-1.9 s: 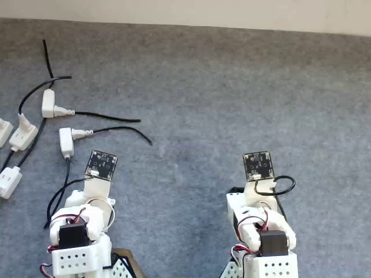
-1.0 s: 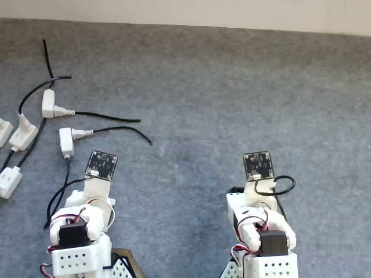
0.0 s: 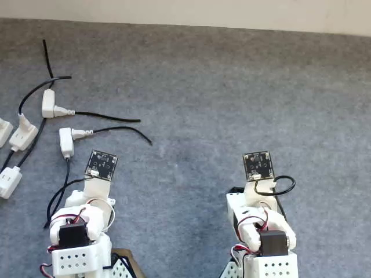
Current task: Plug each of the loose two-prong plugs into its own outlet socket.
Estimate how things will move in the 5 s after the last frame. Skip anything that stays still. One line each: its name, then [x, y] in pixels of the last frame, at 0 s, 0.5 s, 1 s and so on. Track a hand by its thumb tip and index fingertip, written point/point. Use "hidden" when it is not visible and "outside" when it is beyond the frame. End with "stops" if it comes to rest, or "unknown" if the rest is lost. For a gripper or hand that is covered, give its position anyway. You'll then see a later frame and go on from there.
white outlet socket: [9, 182] [9, 182] [53, 235] [51, 234] [15, 233] [19, 247] [19, 249] [18, 250] [18, 250] [19, 251] [23, 252]
white outlet socket: [23, 138] [23, 138] [23, 138] [23, 138] [23, 138] [23, 138] [11, 183] [5, 207] [3, 219] [2, 229] [3, 232]
white two-prong plug: hidden hidden [32, 240] [39, 246] [3, 248] hidden hidden hidden hidden hidden hidden
white two-prong plug: [24, 122] [24, 122] [24, 122] [24, 122] [24, 122] [24, 122] [12, 170] hidden hidden hidden hidden
human hand: outside outside outside [41, 254]/[40, 239] [9, 253]/[3, 237] [1, 231]/[13, 225] outside outside outside outside outside

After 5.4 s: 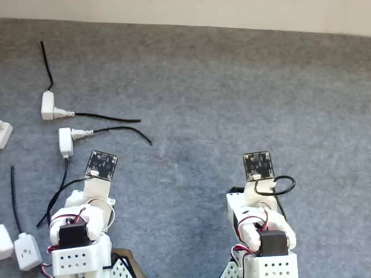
white outlet socket: [27, 250] [32, 247] hidden hidden [149, 176] [211, 143] [222, 141] stops
white outlet socket: [5, 242] [8, 241] hidden hidden [106, 166] [189, 135] [203, 135] stops
white outlet socket: [48, 105] [48, 105] [48, 105] [48, 105] [48, 105] [48, 105] [48, 105] [48, 105] [38, 112] [27, 121] [20, 139]
white outlet socket: [66, 144] [66, 144] [66, 144] [66, 144] [66, 144] [66, 144] [45, 158] [21, 171] hidden hidden hidden
white two-prong plug: hidden [39, 220] hidden hidden [133, 185] [187, 164] [195, 165] stops
white two-prong plug: hidden [13, 224] hidden hidden hidden [166, 159] stops
white two-prong plug: [64, 114] [64, 114] [64, 114] [64, 114] [64, 114] [64, 114] [64, 114] [64, 114] [53, 122] [38, 134] [19, 151]
white two-prong plug: [82, 134] [82, 134] [82, 134] [82, 134] [82, 134] [82, 134] [66, 149] [42, 165] [38, 168] [39, 170] [28, 183]
human hand: outside [3, 218]/[20, 199] outside outside [114, 215]/[87, 190] [32, 176]/[30, 158] [4, 221]/[6, 189] outside outside [48, 133]/[30, 121] [30, 163]/[18, 151]

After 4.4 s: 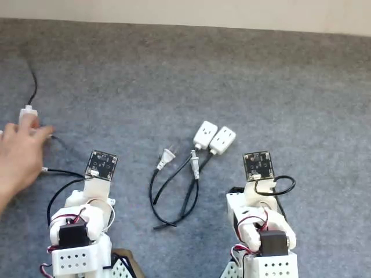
white outlet socket: [28, 119] [21, 136] [14, 153] [12, 158] [12, 158] [17, 159] [22, 163] [22, 164] [25, 161] [20, 172] [14, 186]
white two-prong plug: [41, 132] [21, 149] [3, 165] [2, 167] [2, 167] [5, 170] [8, 175] [8, 176] [7, 174] [7, 196] [6, 222]
white two-prong plug: [41, 169] [29, 182] [19, 194] hidden hidden hidden hidden hidden hidden hidden hidden
human hand: [50, 129]/[31, 116] [33, 159]/[19, 147] [17, 186]/[8, 175] outside outside outside [10, 185]/[4, 165] [8, 185]/[6, 167] [3, 181]/[7, 160] [2, 198]/[6, 180] [1, 218]/[4, 204]

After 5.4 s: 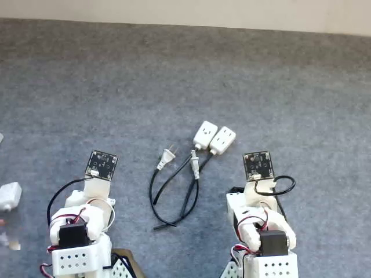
white outlet socket: [9, 196] [3, 209] [7, 211] [14, 210] [21, 209] stops
white outlet socket: [1, 138] [1, 138] [1, 138] [1, 139] [1, 140] hidden hidden hidden hidden [7, 187] [4, 181]
white two-prong plug: [6, 241] hidden hidden hidden [38, 178] stops

